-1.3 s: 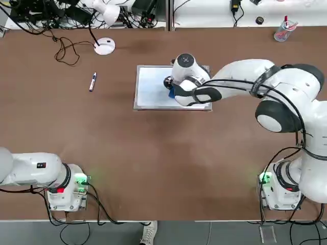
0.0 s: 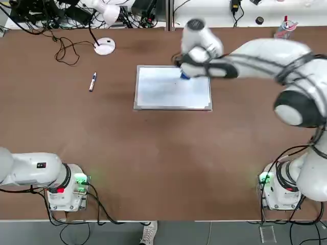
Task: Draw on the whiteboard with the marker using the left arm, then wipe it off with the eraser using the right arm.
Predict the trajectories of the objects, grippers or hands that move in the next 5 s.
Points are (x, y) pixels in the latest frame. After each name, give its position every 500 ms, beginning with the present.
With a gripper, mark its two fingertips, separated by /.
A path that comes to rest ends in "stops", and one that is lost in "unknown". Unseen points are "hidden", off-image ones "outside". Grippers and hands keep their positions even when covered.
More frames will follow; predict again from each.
blue eraser: (186, 71) (218, 61) (247, 67) (262, 74) (264, 78) (261, 82) stops
right gripper: (180, 68)/(192, 71) (211, 60)/(224, 61) (240, 66)/(253, 66) (256, 74)/(268, 74) (258, 78)/(270, 78) (256, 82)/(267, 82) (255, 81)/(268, 81) (254, 81)/(272, 81) (253, 78)/(273, 78) (252, 66)/(273, 66) (262, 41)/(282, 41)

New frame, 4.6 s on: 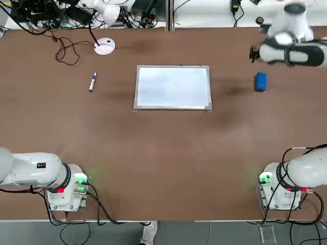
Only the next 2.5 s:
right gripper: (252, 62)/(273, 63) (264, 35)/(284, 35) (281, 21)/(303, 22) (292, 11)/(316, 14) (295, 9)/(319, 14) (297, 10)/(321, 14)

